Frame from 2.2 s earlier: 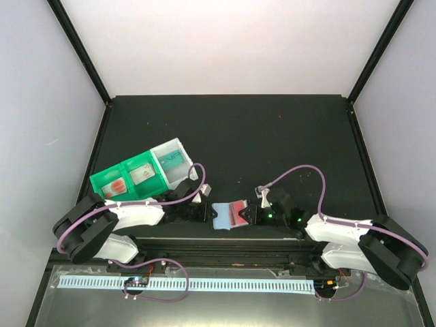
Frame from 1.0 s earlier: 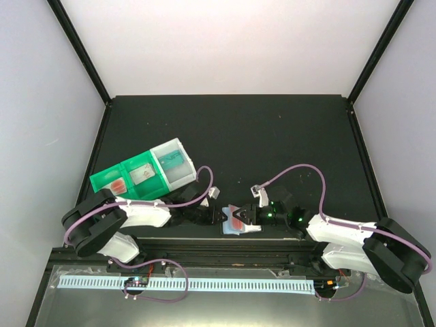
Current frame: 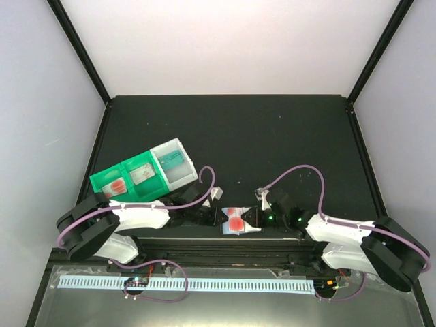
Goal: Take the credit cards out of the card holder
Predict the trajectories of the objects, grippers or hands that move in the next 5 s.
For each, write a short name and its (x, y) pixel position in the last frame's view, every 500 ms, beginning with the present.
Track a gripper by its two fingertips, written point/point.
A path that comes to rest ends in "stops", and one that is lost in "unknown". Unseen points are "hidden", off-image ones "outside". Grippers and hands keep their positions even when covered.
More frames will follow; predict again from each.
white card with red circles: (236, 220) (236, 220) (236, 220) (237, 219) (245, 214) (240, 222) (235, 229) (232, 233) (231, 232) (226, 222) (197, 198)
left gripper: (228, 217)/(228, 220) (229, 218)/(229, 221) (229, 219)/(229, 221) (229, 219)/(229, 221) (229, 219)/(229, 221) (228, 215)/(227, 218) (226, 215)/(225, 219) (224, 222)/(223, 225) (223, 222)/(222, 225) (218, 215)/(217, 218) (191, 195)/(191, 198)
right gripper: (240, 215)/(240, 218) (240, 216)/(240, 218) (240, 217)/(240, 219) (242, 215)/(242, 218) (249, 211)/(249, 213) (244, 217)/(245, 220) (240, 223)/(241, 225) (237, 225)/(238, 228) (237, 224)/(238, 227) (239, 218)/(237, 226) (239, 216)/(238, 221)

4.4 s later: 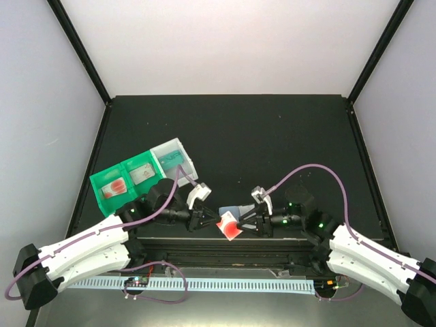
white card with red circles: (230, 225) (201, 201) (171, 178) hidden hidden hidden (147, 173) stops
left gripper: (221, 218)/(221, 221) (194, 198)/(195, 200) (166, 179)/(168, 181) (149, 173)/(151, 175) (142, 171)/(144, 174) (141, 171)/(144, 174) (144, 172)/(146, 175) stops
right gripper: (239, 218)/(237, 227) (239, 216)/(238, 222) stops

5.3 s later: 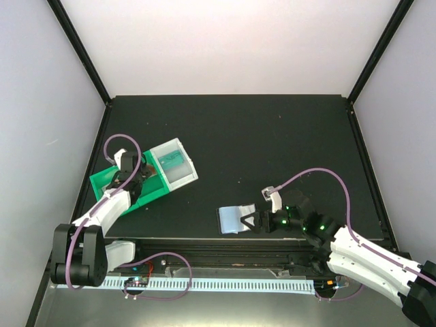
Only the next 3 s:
left gripper: (144, 171)/(146, 174) (145, 166)/(149, 173) (147, 162)/(152, 172) (149, 159)/(155, 171) (153, 157)/(159, 171) (186, 176)/(179, 185) (200, 180)/(189, 192)
right gripper: (240, 217)/(240, 220) (241, 217)/(241, 219) (242, 216)/(242, 218) (244, 214)/(244, 216) (246, 211)/(246, 214) (256, 193)/(259, 203) (274, 175)/(279, 187)

